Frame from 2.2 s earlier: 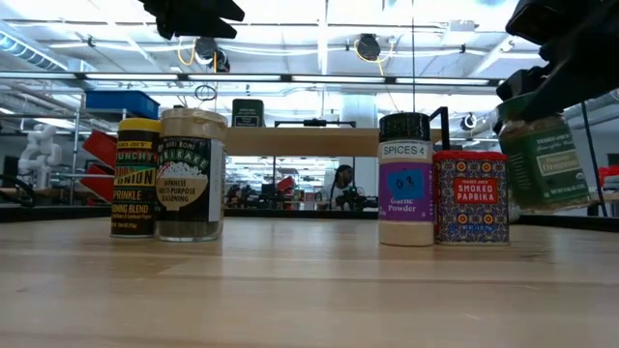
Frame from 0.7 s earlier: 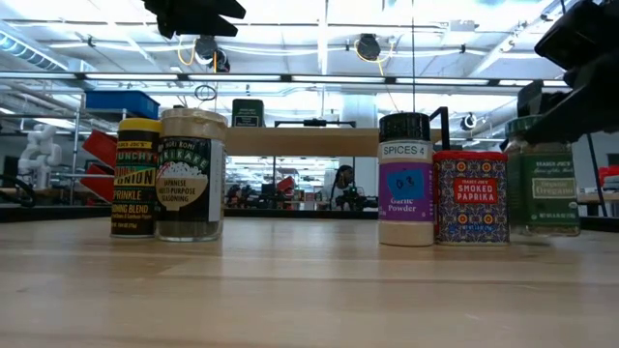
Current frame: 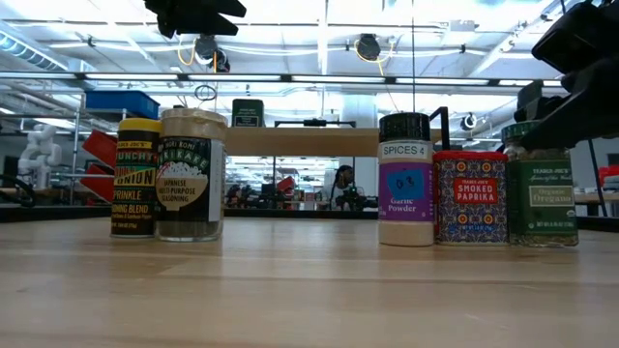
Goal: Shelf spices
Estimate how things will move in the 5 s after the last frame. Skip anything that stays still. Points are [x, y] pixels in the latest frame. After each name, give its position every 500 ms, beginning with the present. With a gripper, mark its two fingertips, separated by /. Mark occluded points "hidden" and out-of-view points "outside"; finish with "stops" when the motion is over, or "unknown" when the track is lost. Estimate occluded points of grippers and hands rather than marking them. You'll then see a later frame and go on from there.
robot's left gripper: [238, 29]/[244, 12] [238, 29]/[244, 12] [243, 11]/[252, 0] [231, 29]/[239, 24] [245, 75]/[247, 75] [249, 85]/[250, 84] [249, 91]/[248, 87] [251, 108]/[251, 103] stops
robot's right gripper: [519, 144]/[498, 153] [519, 140]/[495, 152] [514, 93]/[486, 115] [494, 21]/[471, 48] [488, 9]/[467, 33] [490, 15]/[468, 38] stops

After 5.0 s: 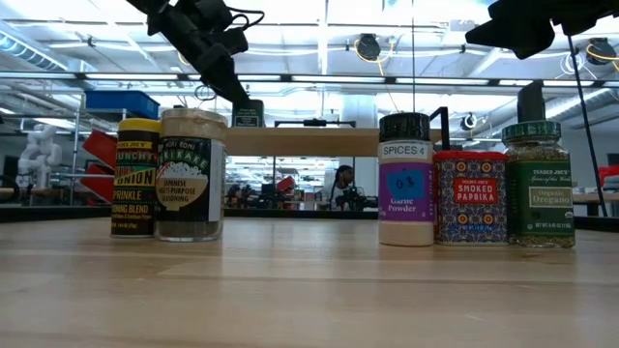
green black pepper tin: [248, 122] [248, 122] [248, 122] [248, 121] [249, 121] [249, 120] [252, 115] [239, 98] [199, 83] [154, 70] [109, 56]
robot's left gripper: [250, 109]/[249, 104] [248, 111]/[246, 106] [248, 110]/[247, 107] [247, 110]/[246, 108] [247, 110]/[246, 108] [247, 110]/[246, 107] [252, 106]/[250, 102] [241, 88]/[239, 83] [214, 37]/[208, 25] [174, 13]/outside [129, 47]/[110, 26]

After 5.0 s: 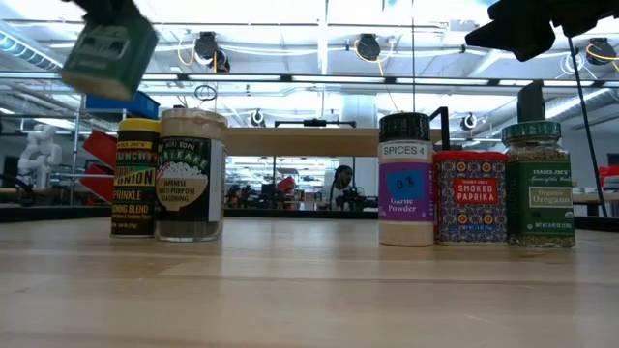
green black pepper tin: [109, 56] [73, 107] [76, 161] [92, 177] [94, 185] [96, 187] [98, 191] stops
glass furikake seasoning jar: [191, 175] [191, 175] [191, 175] [191, 175] [195, 175] [197, 175] [202, 175] stops
robot's left gripper: [129, 47]/[110, 26] [92, 90]/[72, 76] [88, 142]/[72, 139] [106, 151]/[91, 149] [106, 160]/[91, 159] [107, 158]/[92, 156] [110, 171]/[95, 171] [115, 170]/[89, 171] [126, 153]/[98, 150] [151, 96]/[135, 90] [166, 63]/[157, 47]

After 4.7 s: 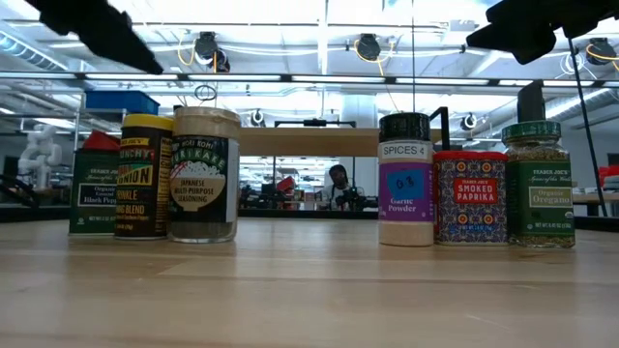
robot's left gripper: [161, 72]/[148, 58] [176, 49]/[170, 33] [192, 15]/outside [190, 19]/outside [196, 19]/outside outside outside outside outside outside outside
robot's right gripper: [488, 18]/[469, 41] [483, 39]/[471, 51] [472, 24]/[460, 39] outside outside/[453, 6] outside/[457, 7] outside outside outside outside outside

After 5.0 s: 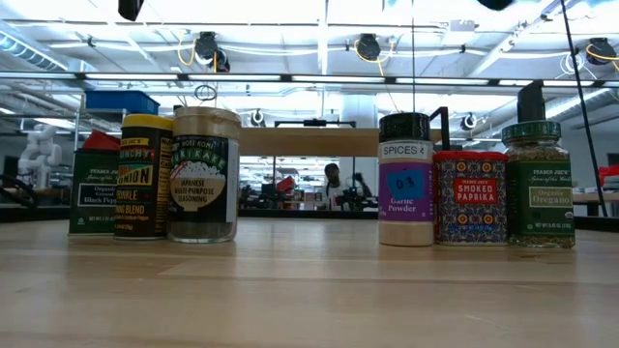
robot's left gripper: outside [192, 12]/[193, 4] [168, 37]/[165, 22] [133, 58]/[130, 29] [127, 110]/[112, 83] [118, 127]/[114, 103] [129, 127]/[114, 111] [122, 146]/[99, 137] [120, 171]/[95, 169] [106, 178]/[90, 179] [98, 174]/[85, 171]
robot's right gripper: outside [505, 11]/[505, 11] [495, 14]/[495, 15] [488, 17]/[489, 19] [481, 11]/[482, 13] [485, 7]/[484, 9] [484, 3]/[483, 6] [465, 16]/[465, 18] [458, 23]/[459, 25] stops

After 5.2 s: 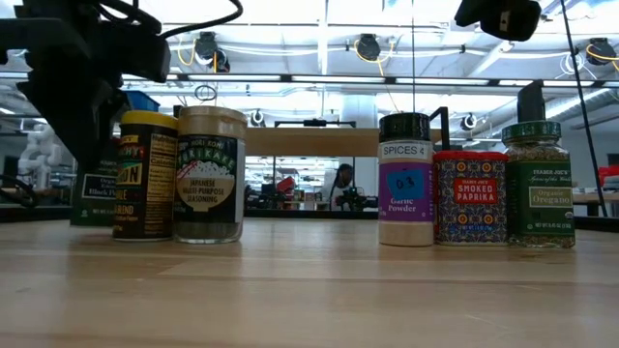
green black pepper tin: [102, 185] [112, 138] [162, 42] [182, 61] [202, 80] [221, 100] [222, 106] [223, 112] stops
robot's left gripper: [99, 171]/[87, 168] [95, 128]/[84, 119] [152, 39]/[146, 26] [206, 50]/[202, 48] [228, 95]/[224, 93] [216, 95]/[209, 90] [218, 106]/[209, 102] [220, 108]/[210, 103] [237, 79]/[228, 73] [239, 37]/[239, 27] outside
robot's right gripper: [459, 22]/[459, 24] [459, 22]/[459, 24] [459, 23]/[459, 24] [457, 19]/[457, 21] [443, 1]/[444, 3] [444, 1]/[444, 3] [444, 1]/[444, 4] [444, 1]/[444, 4] [443, 2]/[443, 4] outside outside

